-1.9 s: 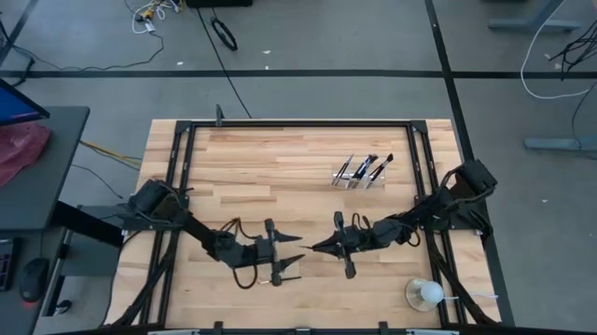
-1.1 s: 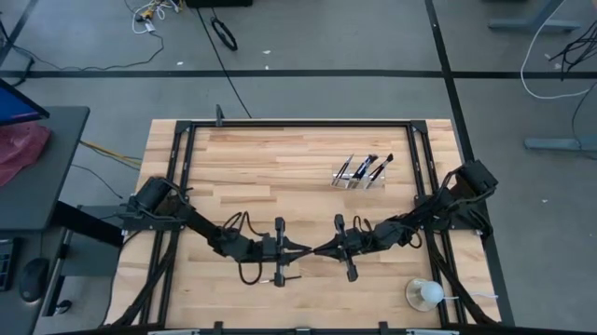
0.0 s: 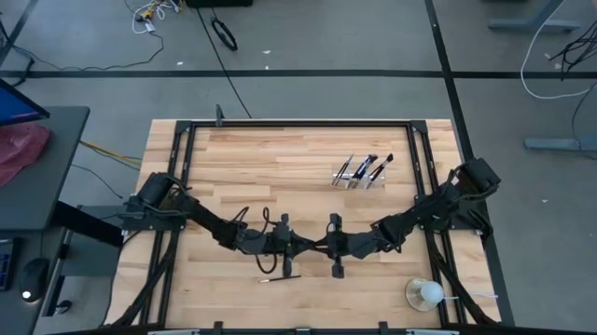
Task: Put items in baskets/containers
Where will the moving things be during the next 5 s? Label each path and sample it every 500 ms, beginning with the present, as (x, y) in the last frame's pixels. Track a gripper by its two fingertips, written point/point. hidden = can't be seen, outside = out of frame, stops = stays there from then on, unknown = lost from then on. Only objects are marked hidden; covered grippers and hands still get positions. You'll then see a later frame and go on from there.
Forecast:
thin black makeup brush: (312, 245) (327, 223) (371, 167) (374, 166) (377, 165) (375, 168) (372, 172) stops
thin black makeup brush: (280, 279) (280, 279) (280, 279) (280, 279) (280, 279) (280, 279) (280, 279) (280, 279) (280, 278) (284, 269) (298, 252)
robot's left gripper: (316, 241)/(316, 243) (310, 230)/(312, 241) (301, 234)/(304, 244) (300, 234)/(304, 244) (300, 234)/(304, 244) (301, 234)/(304, 244) (300, 237)/(304, 247) (279, 284)/(277, 297) (265, 271)/(266, 283) (271, 271)/(271, 272) (290, 254)/(290, 255)
robot's right gripper: (310, 251)/(310, 248) (323, 224)/(323, 223) (370, 165)/(370, 165) (380, 156)/(380, 156) (377, 159)/(379, 158) (372, 164)/(378, 160) (358, 165)/(367, 157) (347, 241)/(345, 232) (333, 258)/(331, 249) (326, 258)/(325, 250) (321, 263)/(320, 247)

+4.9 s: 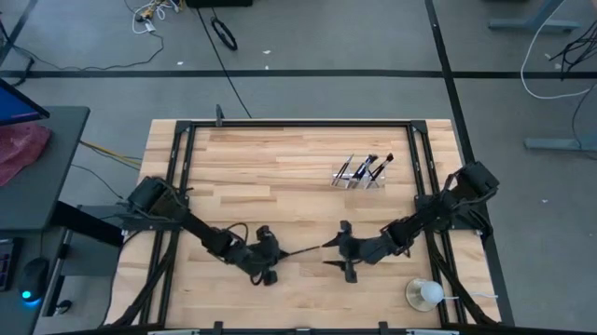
thin black makeup brush: (298, 252) (302, 253) (306, 256) (320, 247) (326, 248) (321, 252) (318, 252) (312, 246) (312, 246) (338, 214) (356, 163)
robot's left gripper: (288, 255)/(288, 256) (295, 251)/(295, 251) (291, 256)/(291, 257) (292, 252)/(293, 257) (303, 246)/(305, 263) (310, 248)/(311, 256) (311, 252)/(311, 253) (312, 245)/(312, 246) (313, 243)/(314, 244) (309, 243)/(310, 255) (303, 240)/(306, 251)
robot's right gripper: (323, 261)/(322, 246) (309, 257)/(308, 244) (304, 256)/(303, 252) (315, 247)/(315, 246) (325, 248)/(325, 248) (320, 253)/(319, 252) (319, 256)/(318, 255) (317, 257)/(317, 245) (312, 249)/(312, 248) (332, 214)/(332, 213) (358, 157)/(358, 157)

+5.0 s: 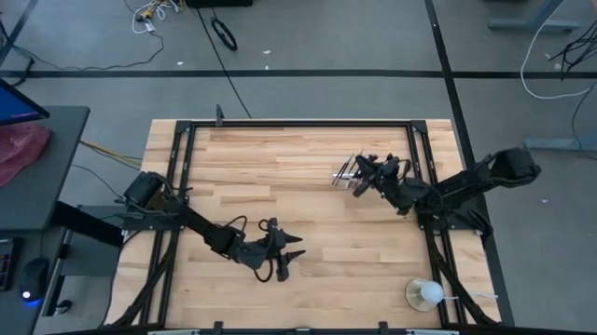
thin black makeup brush: (356, 163) (351, 167) (354, 179) (359, 162) (364, 155) (368, 167) (367, 165) (356, 167) (349, 167) stops
robot's right gripper: (358, 157)/(358, 157) (350, 163)/(350, 163) (350, 177)/(350, 177) (362, 151)/(362, 151) (365, 143)/(365, 143) (367, 166)/(367, 166) (368, 161)/(368, 161) (354, 165)/(355, 165) (350, 169)/(358, 164) (363, 189)/(365, 185) (366, 196)/(366, 196)

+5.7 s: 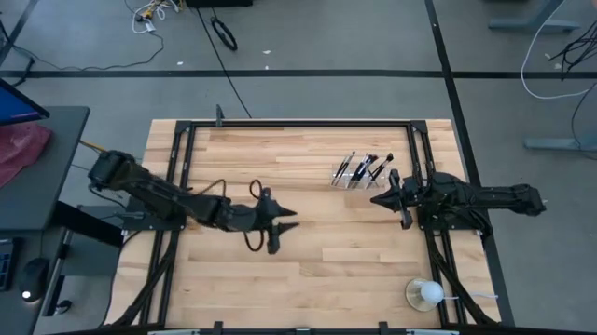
robot's left gripper: (299, 215)/(301, 225) (284, 201)/(285, 206) (249, 190)/(249, 190) (233, 190)/(233, 190) stops

